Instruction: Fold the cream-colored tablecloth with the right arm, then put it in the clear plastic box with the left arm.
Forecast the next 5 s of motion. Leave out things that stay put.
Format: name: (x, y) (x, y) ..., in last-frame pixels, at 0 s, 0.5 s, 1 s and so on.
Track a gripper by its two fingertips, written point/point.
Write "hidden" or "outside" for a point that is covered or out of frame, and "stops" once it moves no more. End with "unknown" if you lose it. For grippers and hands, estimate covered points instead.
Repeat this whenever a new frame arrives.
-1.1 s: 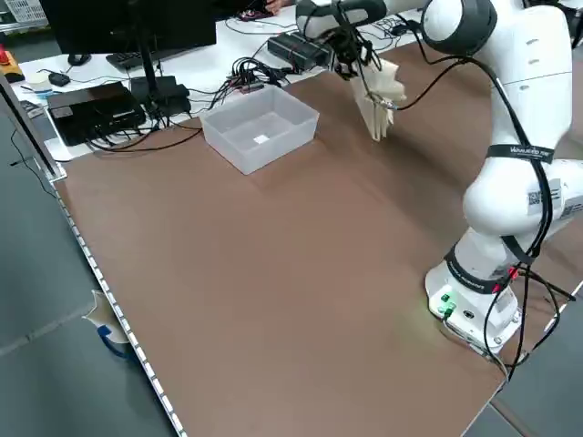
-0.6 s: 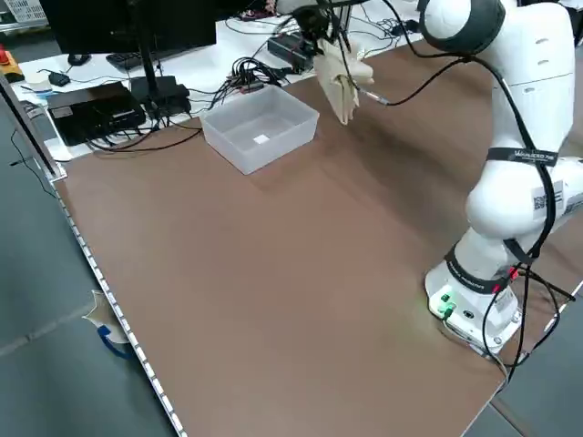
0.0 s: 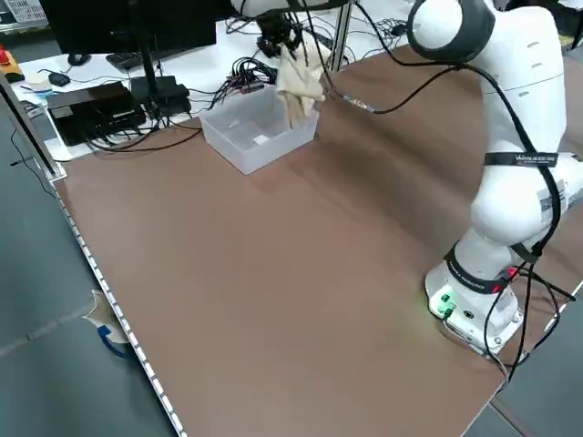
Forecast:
cream-colored tablecloth: (300, 82) (281, 90) (265, 102) (257, 112) (257, 113) (256, 114) (263, 119) (270, 124) stops
robot's left gripper: (293, 58)/(288, 59) (273, 67)/(268, 66) (266, 80)/(262, 79) (258, 91)/(254, 89) (260, 93)/(253, 89) (279, 68)/(253, 59) (300, 33)/(269, 33) (339, 20)/(311, 26) (351, 15)/(325, 23) (347, 3)/(321, 12) (344, 9)/(317, 16)

